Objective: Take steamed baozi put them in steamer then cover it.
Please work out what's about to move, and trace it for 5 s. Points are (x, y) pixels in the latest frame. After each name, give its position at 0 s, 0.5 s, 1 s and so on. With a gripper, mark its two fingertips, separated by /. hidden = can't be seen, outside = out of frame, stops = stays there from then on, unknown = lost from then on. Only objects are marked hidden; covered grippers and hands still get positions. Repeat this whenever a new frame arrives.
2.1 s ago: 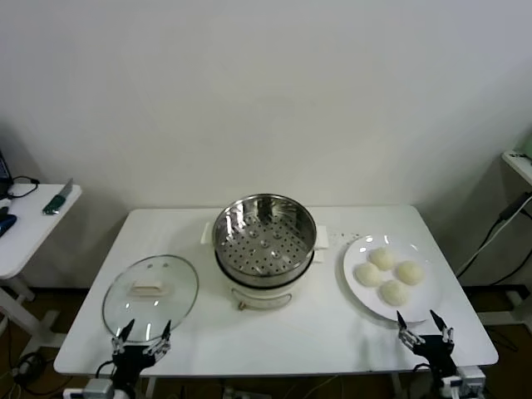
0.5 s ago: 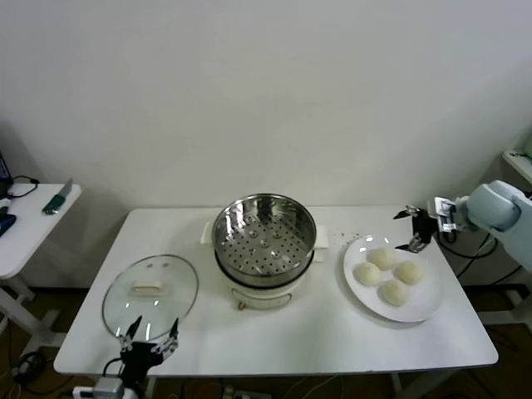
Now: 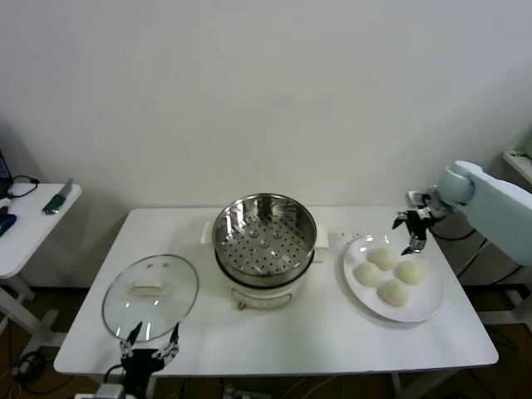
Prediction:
white baozi: (382, 259) (382, 259) (382, 259) (382, 259) (383, 249) (345, 194) (305, 201) (272, 219) (268, 221) stops
robot's right gripper: (395, 231)/(403, 257) (387, 241)/(395, 265) (384, 244)/(391, 268) (383, 247)/(389, 269) (385, 238)/(390, 256) (344, 181)/(357, 199) (278, 190)/(300, 201) (263, 214)/(284, 220) (261, 217)/(281, 223) (255, 214)/(282, 223) (287, 182)/(311, 200)

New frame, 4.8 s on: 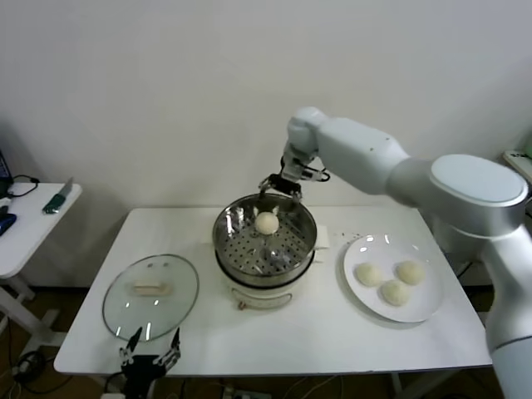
white baozi: (367, 274) (367, 274) (367, 274) (367, 274) (367, 274) (367, 273) (363, 244) (325, 191) (260, 206) (245, 230) (243, 234)
robot's right gripper: (266, 197)/(293, 210) (331, 182)/(349, 205) (366, 221)/(375, 248) (371, 249)/(378, 276) (371, 259)/(379, 285) (370, 263)/(376, 285) (365, 239)/(372, 260) (323, 181)/(332, 204) (262, 196)/(271, 220) (249, 219)/(256, 242) (244, 227)/(250, 250)

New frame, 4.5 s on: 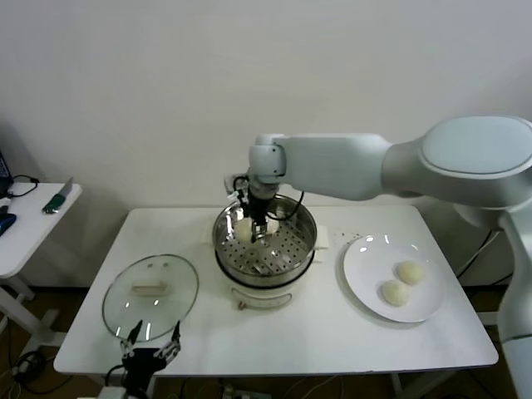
white baozi: (245, 230) (243, 234) (241, 237) stops
white baozi: (395, 293) (395, 293) (395, 293) (395, 293) (395, 293) (395, 293) (395, 293) (394, 291) (393, 288) (374, 242) (315, 220)
robot's right gripper: (249, 219)/(256, 242) (244, 227)/(250, 250) (241, 221)/(249, 248) (282, 208)/(291, 236) (361, 231)/(371, 260) (394, 260)/(403, 289) (395, 277)/(404, 305) (395, 279)/(402, 307) (393, 279)/(399, 304) (374, 238)/(385, 261) (304, 202)/(328, 221)

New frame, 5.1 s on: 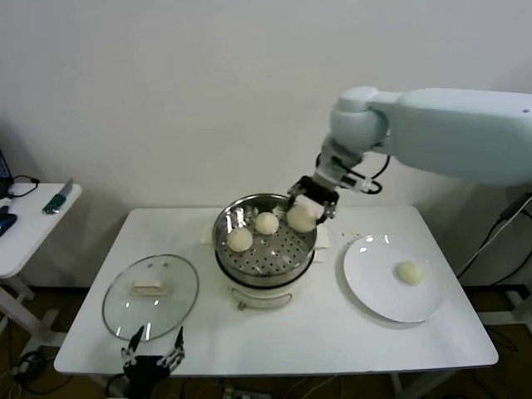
white baozi: (302, 218) (286, 236) (271, 255) (263, 263) stops
white baozi: (409, 272) (409, 272) (409, 272) (409, 272) (409, 272) (409, 272) (409, 272) (409, 272) (409, 271) (408, 271) (403, 246)
robot's right gripper: (292, 211)/(319, 227) (262, 249)/(290, 256) (256, 262)/(282, 268) (250, 258)/(282, 265) (300, 216)/(330, 232) (387, 211)/(407, 238) (422, 238)/(437, 265) (418, 254)/(430, 281) (411, 258)/(421, 284) (408, 259)/(418, 284) (410, 251)/(419, 273)

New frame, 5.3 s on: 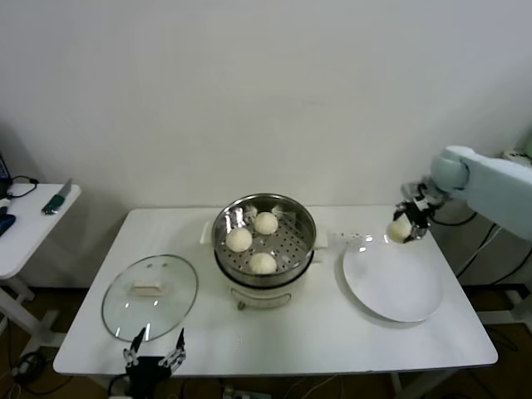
white baozi: (400, 230) (333, 197) (305, 215) (287, 231) (289, 240) stops
robot's left gripper: (144, 327)/(181, 327) (144, 320)/(181, 320) (142, 318)/(179, 318) (142, 319)/(179, 319) (142, 318)/(179, 318) (141, 317)/(178, 317) (143, 312)/(180, 314) (146, 304)/(183, 307) (141, 291)/(179, 296) (114, 279)/(153, 285) (113, 279)/(140, 292)
robot's right gripper: (397, 222)/(407, 244) (333, 186)/(342, 211) (292, 202)/(300, 226) (289, 225)/(298, 248) (288, 228)/(298, 252) (283, 212)/(292, 239) (288, 164)/(279, 193) (358, 150)/(334, 172) (408, 184)/(378, 197) (428, 249)/(397, 254) (427, 289)/(396, 289)

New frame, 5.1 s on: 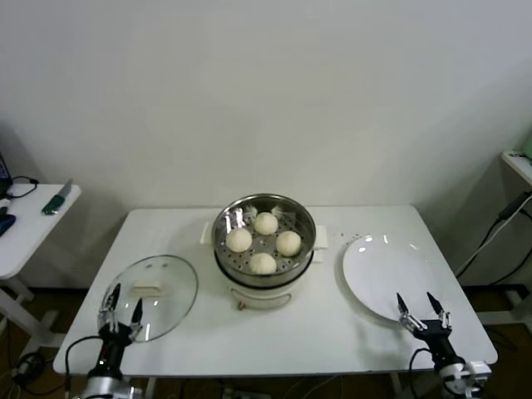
glass lid with white handle: (150, 298) (150, 298) (150, 298) (150, 298) (150, 298) (148, 297) (141, 283) (135, 257) (169, 243) (212, 234) (248, 231)
robot's left gripper: (118, 282)/(141, 296) (130, 287)/(143, 302) (136, 277)/(144, 293) (138, 269)/(145, 285) (139, 269)/(144, 281) (142, 274)/(143, 276) (134, 263)/(135, 264) (122, 234)/(123, 236) (149, 214)/(150, 216) (195, 207)/(196, 209) (243, 201)/(244, 203)
robot's right gripper: (428, 293)/(397, 293) (428, 304)/(397, 303) (429, 304)/(398, 302) (429, 304)/(397, 303) (428, 304)/(396, 303) (425, 302)/(394, 302) (427, 300)/(394, 299) (429, 296)/(396, 296) (428, 293)/(395, 294) (424, 291)/(392, 294) (422, 294)/(390, 297)

